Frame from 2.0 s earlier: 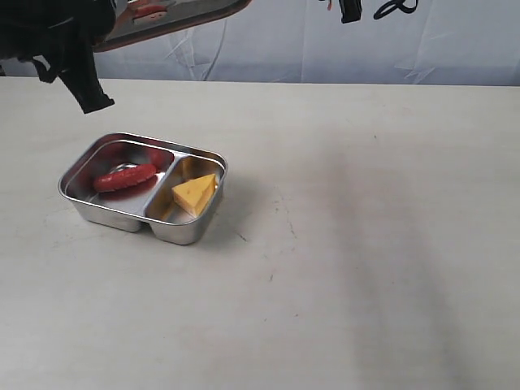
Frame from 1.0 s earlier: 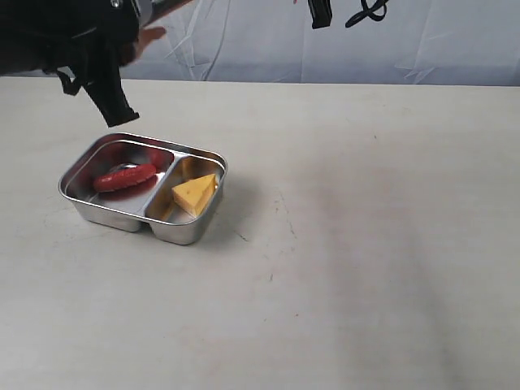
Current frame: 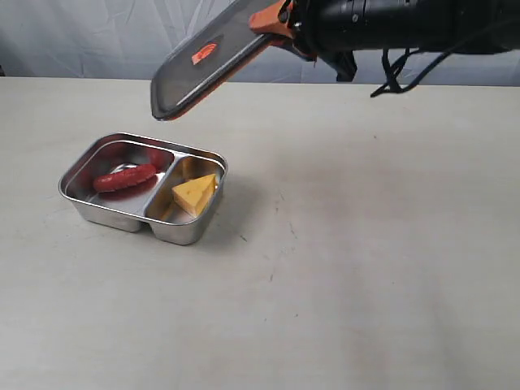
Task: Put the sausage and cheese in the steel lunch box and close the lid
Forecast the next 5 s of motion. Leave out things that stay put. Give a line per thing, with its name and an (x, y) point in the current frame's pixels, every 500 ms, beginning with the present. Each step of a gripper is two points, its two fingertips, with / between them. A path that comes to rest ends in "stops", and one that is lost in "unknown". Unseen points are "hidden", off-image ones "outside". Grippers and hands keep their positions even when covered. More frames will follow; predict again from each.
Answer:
dark translucent lid with orange valve: (218, 50) (206, 55) (203, 44) (214, 8) (216, 3) (153, 16) (161, 76) (171, 125) (173, 143) (148, 154) (148, 154)
robot's right gripper: (250, 26)/(257, 35) (224, 75)/(233, 81) (221, 28)/(232, 26) outside outside (199, 7)/(208, 12) (211, 73)/(216, 80) (191, 131)/(196, 138) (191, 152)/(196, 159) (168, 162)/(174, 168) (166, 164)/(172, 170)

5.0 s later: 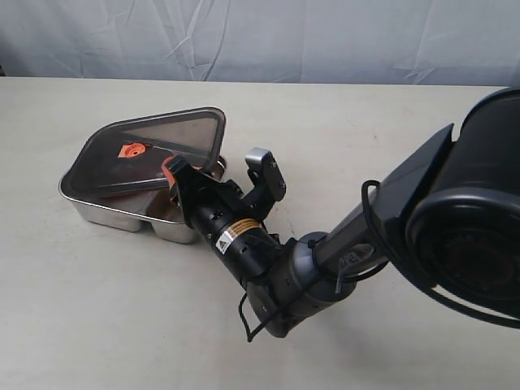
dark translucent lid with orange valve: (148, 154) (145, 164) (143, 170) stops
robot's left gripper: outside outside outside outside outside outside (69, 4)/(116, 46) (90, 92)/(135, 111) (67, 76)/(117, 94) (74, 82)/(109, 95) (94, 96)/(95, 96)
robot's right gripper: (166, 164)/(172, 170) (161, 177)/(175, 192) (163, 203)/(179, 216) (199, 219)/(215, 234) (262, 174)/(262, 174) (270, 177)/(270, 177) (261, 154)/(261, 154) (249, 144)/(249, 144) (244, 161)/(244, 161) (237, 167)/(237, 167) (236, 161)/(236, 161)

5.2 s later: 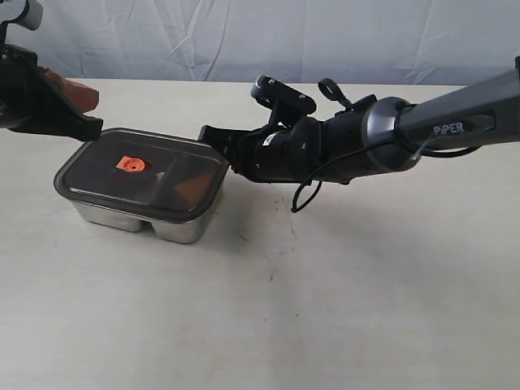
robot's left gripper: (94, 96)/(95, 96) (81, 110)/(81, 110) (100, 136)/(101, 136) (99, 156)/(100, 156) (94, 164)/(94, 164) (95, 179)/(95, 179) (96, 177)/(96, 177) (96, 177)/(97, 177) (97, 178)/(97, 178) (96, 168)/(96, 168) outside
robot's right gripper: (236, 161)/(236, 161) (277, 134)/(277, 134) (242, 116)/(242, 116) (228, 145)/(228, 145) (213, 157)/(213, 157) (212, 158)/(212, 158) (211, 162)/(211, 162) (187, 186)/(187, 186) (186, 206)/(186, 206) (185, 194)/(185, 194) (249, 72)/(249, 72)

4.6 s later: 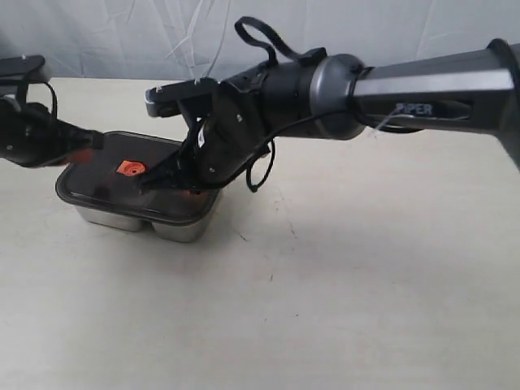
robot's left gripper: (92, 152)/(93, 152) outside outside outside outside outside outside outside outside outside outside
robot's right gripper: (190, 183)/(190, 183) (279, 75)/(279, 75) (412, 196)/(412, 196) outside outside outside outside stops

